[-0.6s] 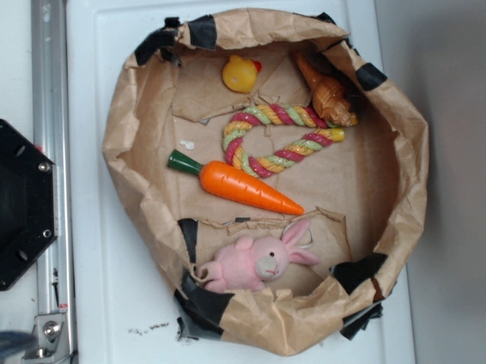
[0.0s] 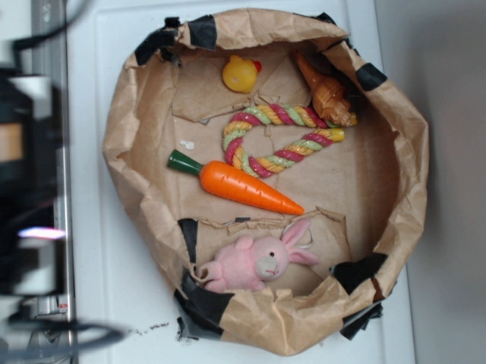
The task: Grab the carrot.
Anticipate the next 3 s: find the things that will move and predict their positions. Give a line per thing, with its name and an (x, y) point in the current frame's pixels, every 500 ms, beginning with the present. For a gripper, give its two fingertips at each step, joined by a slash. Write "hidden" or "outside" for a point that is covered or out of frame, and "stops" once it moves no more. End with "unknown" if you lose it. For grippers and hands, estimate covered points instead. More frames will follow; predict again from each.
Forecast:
orange toy carrot: (237, 185) (237, 185) (237, 185) (243, 187) (252, 191) (265, 198) (287, 208)
pink plush bunny: (254, 260) (254, 260) (254, 260) (260, 262) (268, 264) (272, 267) (272, 267)
robot's right gripper: (46, 128)/(41, 243) (213, 117)/(209, 205) (209, 140)/(212, 213) (230, 163)/(225, 229) (249, 188)/(241, 246) (255, 197)/(252, 248) (278, 185)/(280, 248)

